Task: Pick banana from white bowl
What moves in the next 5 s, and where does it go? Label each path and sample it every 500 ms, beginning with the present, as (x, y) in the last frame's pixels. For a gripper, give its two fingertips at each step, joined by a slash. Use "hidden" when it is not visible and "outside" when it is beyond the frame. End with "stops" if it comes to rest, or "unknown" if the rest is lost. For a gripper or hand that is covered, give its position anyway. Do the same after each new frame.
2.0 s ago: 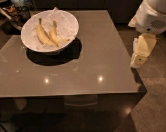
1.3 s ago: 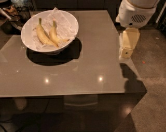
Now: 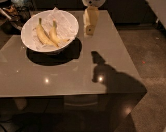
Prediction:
robot gripper: (88, 37)/(87, 24) (80, 35)/(79, 23) (72, 33)/(71, 22) (66, 32)/(65, 22) (64, 31)/(63, 22) (63, 31)/(62, 22) (63, 33)/(63, 24) (62, 36)/(62, 27) (61, 38)/(60, 29) (59, 40)/(59, 31) (58, 42)/(58, 32)

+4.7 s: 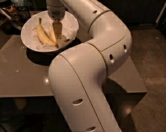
robot gripper: (59, 41)/(58, 31) (58, 42)/(58, 32) (58, 42)/(60, 33) (57, 43)/(60, 34) (56, 45)/(59, 35) (56, 45)/(59, 36) (56, 45)/(59, 37) (58, 44)/(60, 37) (59, 44)/(61, 38) stops

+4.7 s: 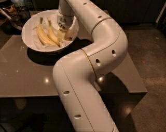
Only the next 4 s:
yellow banana: (56, 36) (54, 35) (53, 34) (51, 32) (50, 29) (48, 26) (48, 25) (45, 25) (42, 27)
robot gripper: (60, 44)/(61, 39) (59, 43)/(61, 38) (59, 40)/(60, 36) (59, 36)/(60, 32) (58, 34)/(60, 30) (58, 31)/(59, 27) (58, 30)/(59, 26) (56, 30)/(57, 26) (54, 33)/(56, 29)

